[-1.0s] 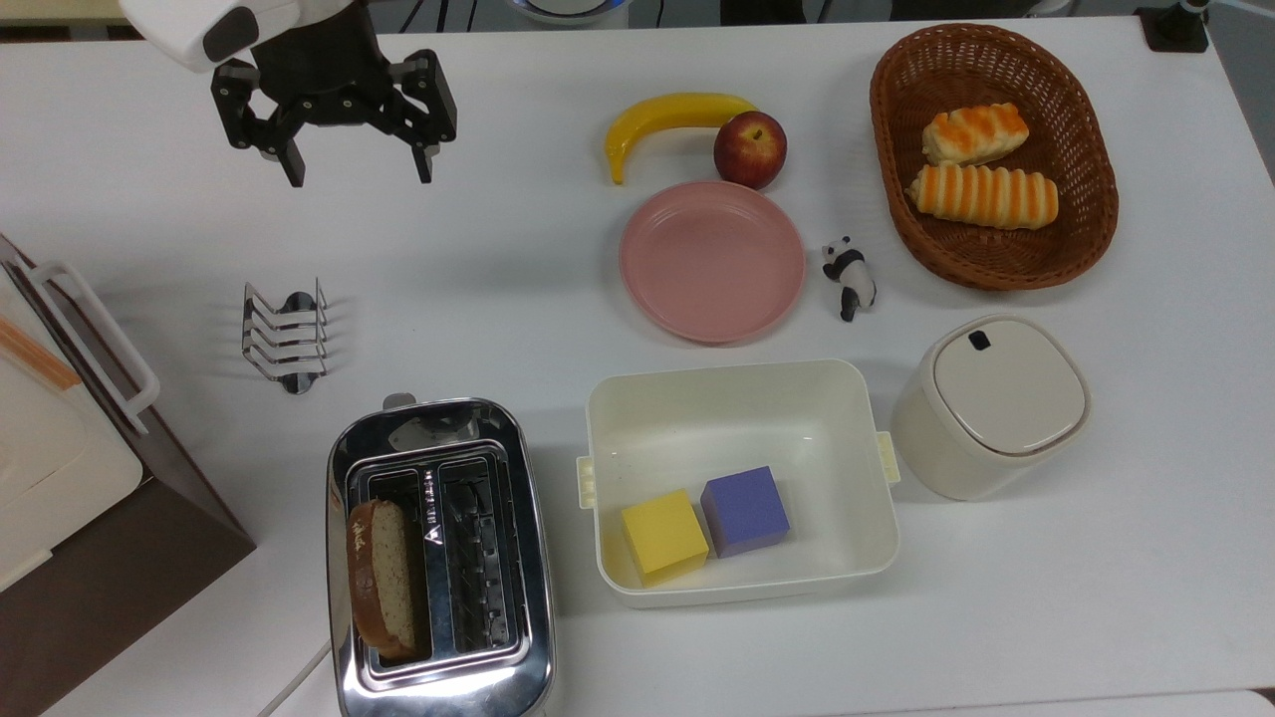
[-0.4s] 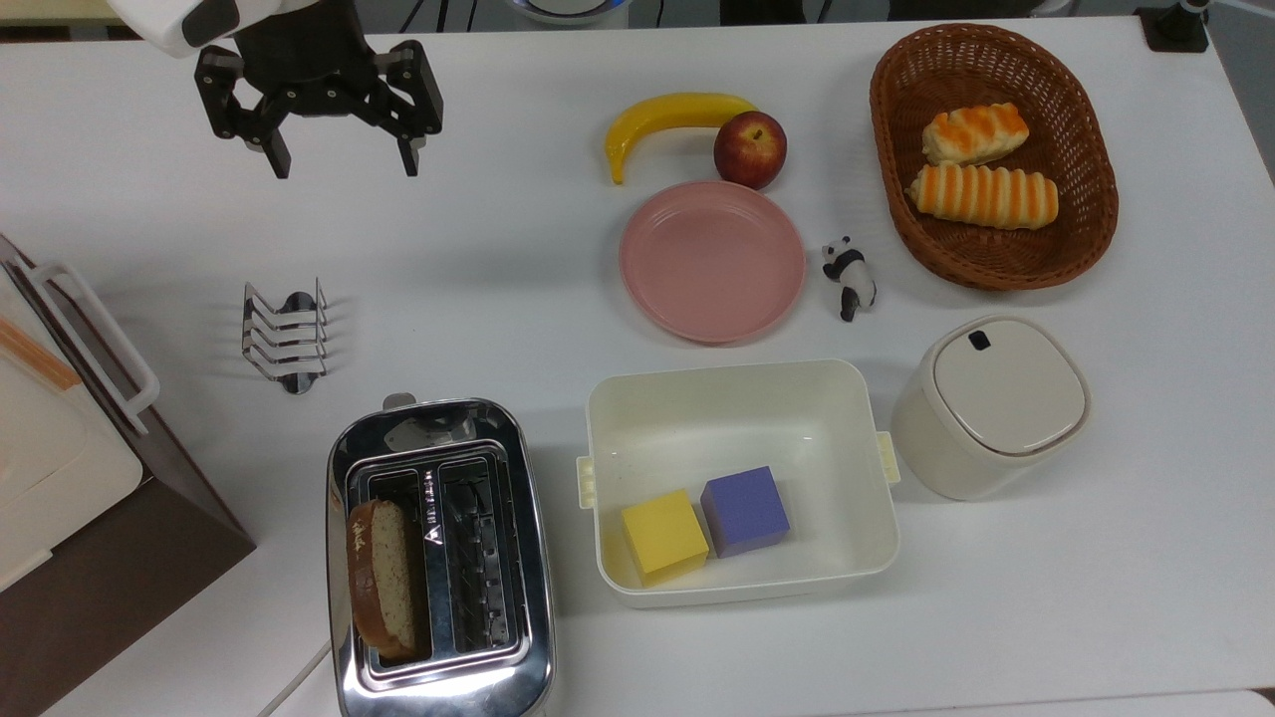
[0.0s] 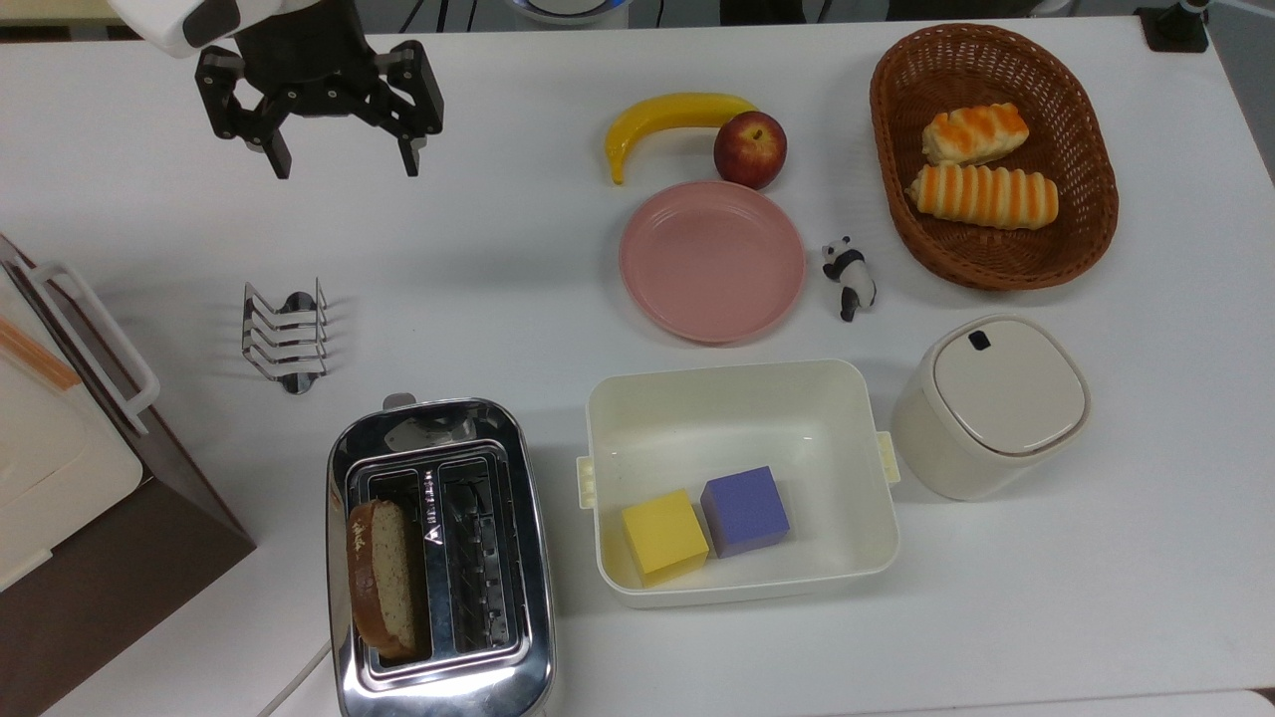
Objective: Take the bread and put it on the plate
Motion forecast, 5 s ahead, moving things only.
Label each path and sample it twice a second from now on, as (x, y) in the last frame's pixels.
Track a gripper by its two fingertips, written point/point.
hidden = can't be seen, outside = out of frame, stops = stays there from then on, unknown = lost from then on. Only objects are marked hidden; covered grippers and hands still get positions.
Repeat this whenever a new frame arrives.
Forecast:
slice of brown bread: (388, 578) (388, 578) (388, 578) (388, 578) (388, 578) (389, 578) (390, 578) (389, 578) (373, 578) (331, 543) (369, 435)
gripper: (290, 171)/(408, 169) (295, 226)/(416, 221) (284, 335)/(405, 333) (251, 424)/(373, 429) (284, 483)/(403, 489) (321, 503)/(417, 507) (362, 517)/(385, 518) (368, 517)/(375, 518) (346, 516)/(354, 517) (300, 466)/(309, 466) (318, 333)/(328, 333)

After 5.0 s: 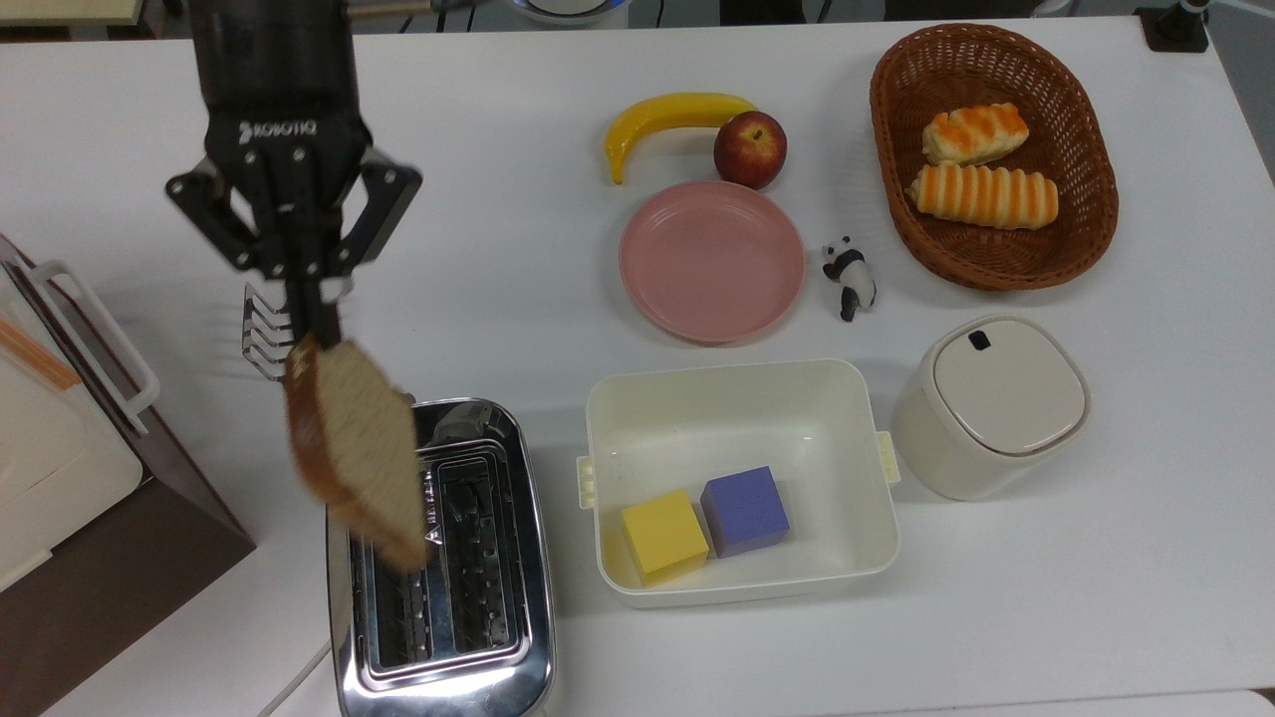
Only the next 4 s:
slice of brown bread: (359, 450) (485, 273) (611, 198) (690, 205) (741, 215) (747, 232) (710, 267) stops
gripper: (310, 346)/(320, 346) (434, 209)/(442, 208) (576, 163)/(583, 160) (674, 187)/(680, 184) (734, 189)/(740, 186) (744, 204)/(750, 201) (701, 222)/(758, 190) (540, 216)/(637, 179) (390, 163)/(499, 143)

